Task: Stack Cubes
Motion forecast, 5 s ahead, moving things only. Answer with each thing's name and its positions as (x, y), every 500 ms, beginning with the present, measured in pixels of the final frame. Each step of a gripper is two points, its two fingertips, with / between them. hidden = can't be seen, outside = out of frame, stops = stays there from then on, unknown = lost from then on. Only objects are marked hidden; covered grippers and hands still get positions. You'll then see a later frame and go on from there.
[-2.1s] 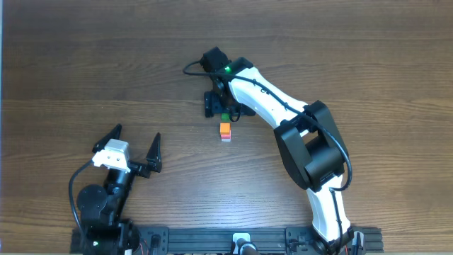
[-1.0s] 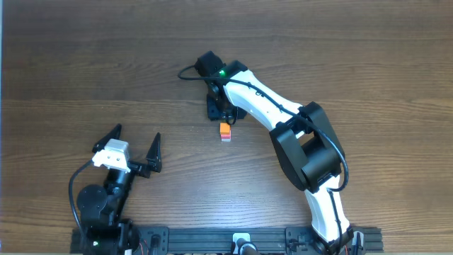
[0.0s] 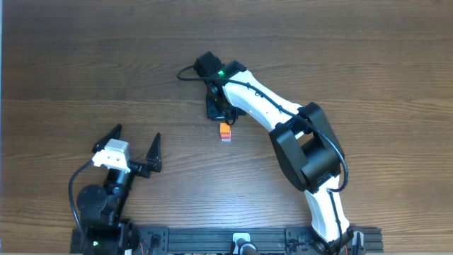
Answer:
right gripper: (220, 115)/(231, 115) (220, 110)/(231, 110) (220, 105)/(231, 105) (218, 112)/(229, 112) (216, 122)/(226, 122) (216, 125)/(226, 125) (217, 125)/(228, 125) (218, 124)/(229, 124) (218, 125)/(229, 125) (219, 126)/(230, 126) (210, 127)/(240, 126)

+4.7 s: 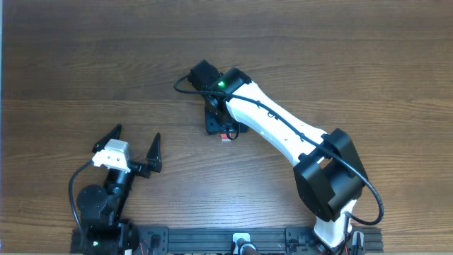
right gripper: (219, 127)/(231, 127) (205, 127)/(245, 125) (207, 93)/(247, 92) (207, 94)/(245, 92) (217, 96)/(234, 95) (220, 96)/(231, 96) (222, 92)/(233, 92) (224, 97)/(236, 97) (219, 115)/(231, 115) (216, 121)/(228, 121) (215, 121)/(227, 121)

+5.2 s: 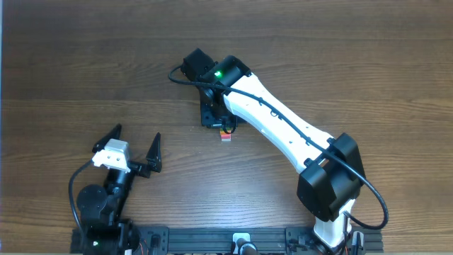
right gripper: (215, 122)/(227, 122) (216, 120)/(228, 120) (217, 120)/(229, 120) (217, 122)/(229, 122) (217, 122)/(229, 122) (217, 122)/(229, 122) (208, 111)/(249, 110) (247, 74)/(288, 74) (305, 58)/(348, 60) (328, 85)/(378, 89) (350, 112)/(408, 119)

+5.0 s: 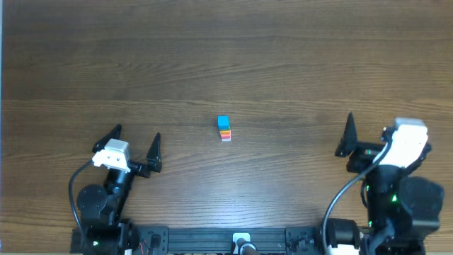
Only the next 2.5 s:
right gripper: (350, 112)/(408, 119) (340, 126)/(389, 132) (323, 120)/(369, 121) (320, 122)/(364, 123) (317, 124)/(360, 124) (314, 127)/(355, 126)

